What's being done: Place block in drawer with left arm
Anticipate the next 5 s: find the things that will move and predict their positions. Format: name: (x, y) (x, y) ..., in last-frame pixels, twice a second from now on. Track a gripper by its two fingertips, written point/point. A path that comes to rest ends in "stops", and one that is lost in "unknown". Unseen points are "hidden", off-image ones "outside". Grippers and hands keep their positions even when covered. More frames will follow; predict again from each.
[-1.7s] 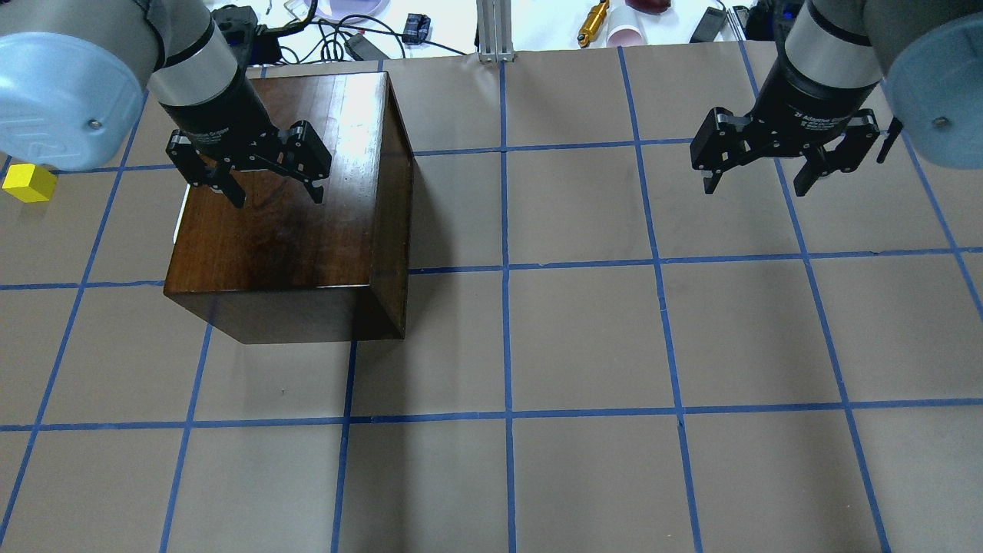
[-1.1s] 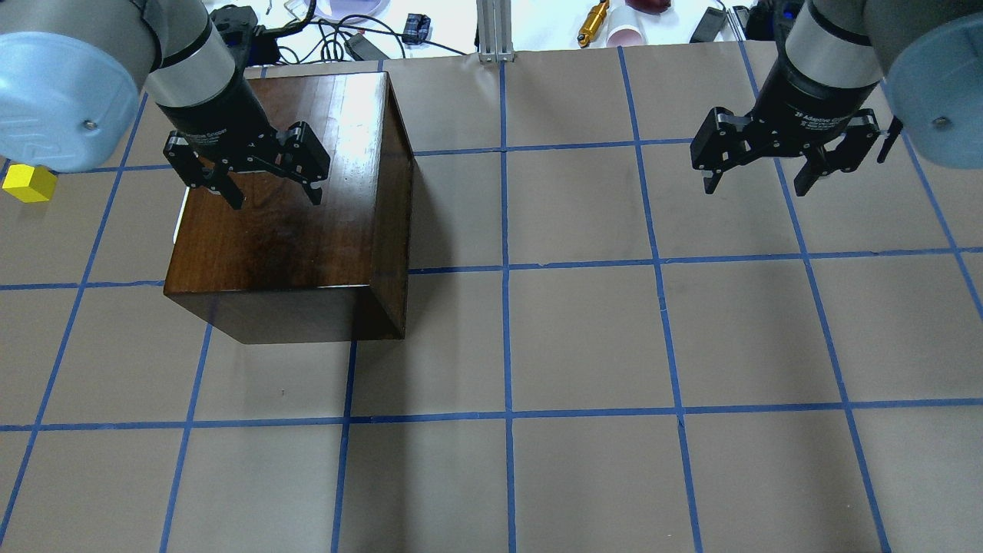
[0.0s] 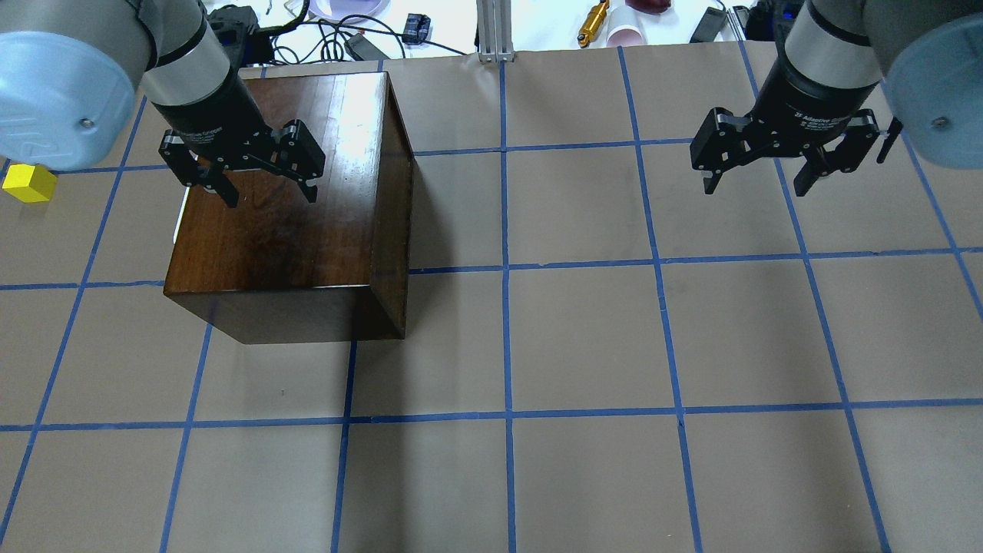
robot's left gripper: (239, 201)/(311, 195) (228, 200)/(300, 193) (171, 189)/(241, 178) (105, 189)/(173, 174) (91, 191)/(149, 179) (130, 195)/(178, 182) (147, 206)/(193, 194) (153, 211)/(197, 201) (157, 217)/(201, 206) stops

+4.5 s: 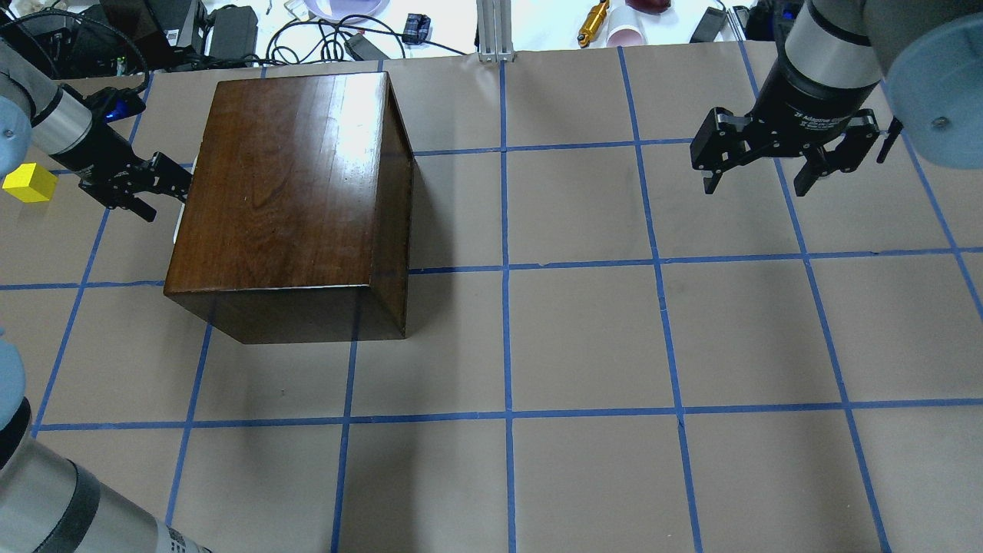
wooden drawer with metal handle: hidden hidden hidden (253, 203) (249, 203) (242, 204) (236, 204) (230, 204) (226, 205) (221, 206) (217, 206)
robot's left gripper: (157, 217)/(200, 208) (158, 214)/(200, 208) (156, 214)/(196, 211) (145, 210)/(184, 208) (137, 207)/(175, 205) (131, 204)/(169, 202) (126, 202)/(164, 201) (121, 198)/(160, 198) (117, 195)/(156, 195) stops

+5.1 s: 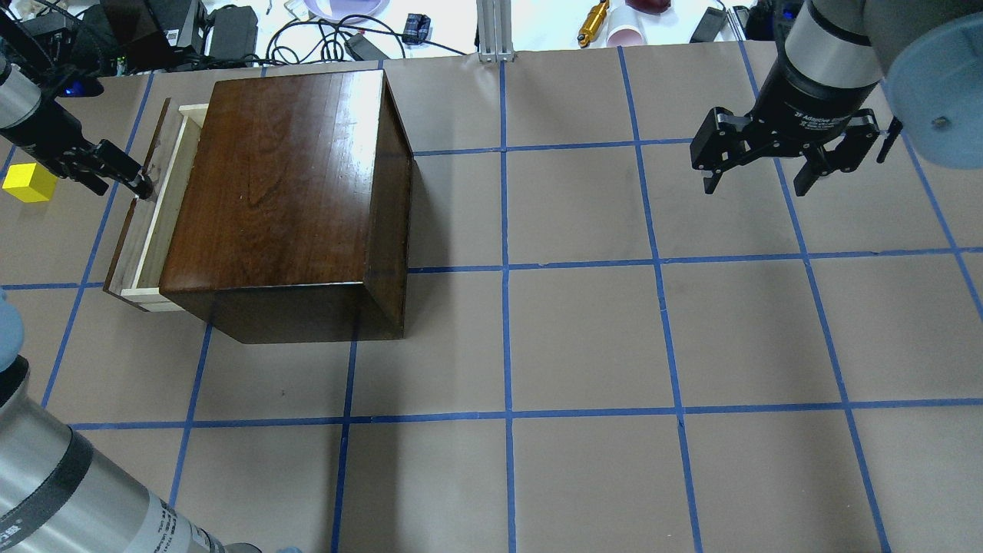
wooden drawer with metal handle: (215, 206) (212, 206) (210, 206) (205, 207) (199, 207) (194, 207) stops
robot's left gripper: (107, 192)/(147, 193) (104, 189)/(144, 191) (103, 187)/(143, 190) (98, 191)/(136, 195) (90, 187)/(129, 191) (85, 184)/(125, 189) (83, 183)/(122, 189) (77, 181)/(117, 187) (76, 180)/(116, 186) (64, 178)/(105, 183) (10, 162)/(55, 166)

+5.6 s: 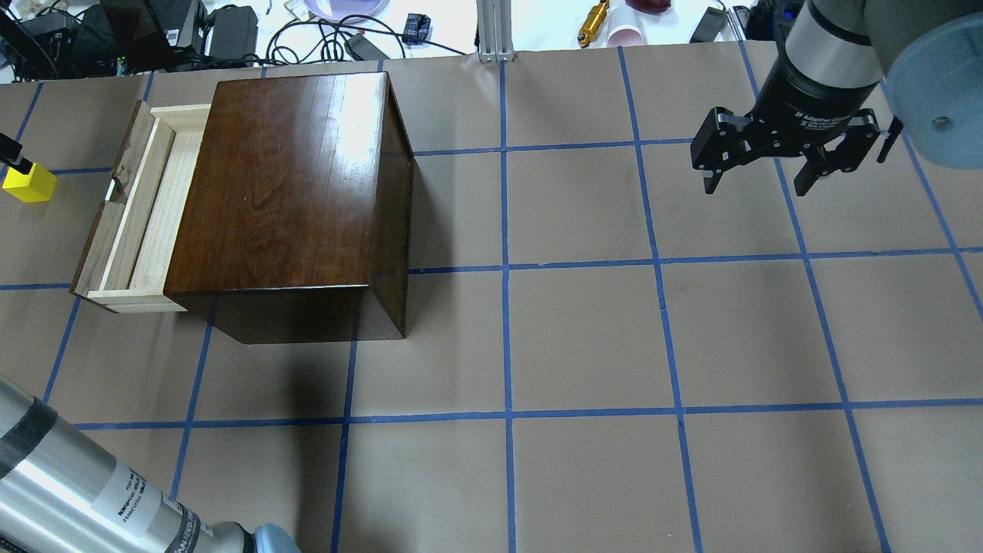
yellow block: (29, 183) (29, 183) (29, 183) (29, 183) (29, 183) (28, 183) (18, 173) (5, 140) (23, 119) (71, 124) (119, 129)
robot's left gripper: outside/(27, 169) outside/(22, 171) outside/(26, 169) outside/(28, 172) outside/(40, 180) (3, 181)/(45, 184) (4, 176)/(31, 178) outside/(2, 143) outside (27, 112)/(60, 108) (103, 133)/(136, 128)

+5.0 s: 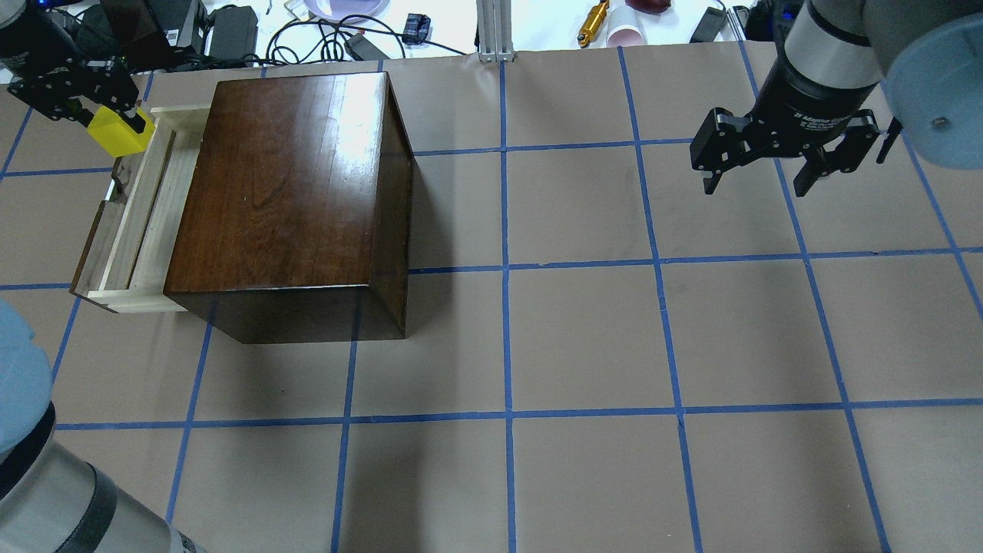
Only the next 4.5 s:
yellow block: (120, 129) (153, 150) (158, 168) (164, 175) (170, 183) stops
robot's left gripper: (104, 134)/(137, 128) (142, 153)/(174, 148) (147, 169)/(179, 167) (154, 176)/(185, 174) (126, 160)/(181, 157) (98, 140)/(161, 129) (142, 121)/(211, 113) (225, 142)/(296, 139) (243, 172)/(315, 170) (241, 196)/(314, 194)

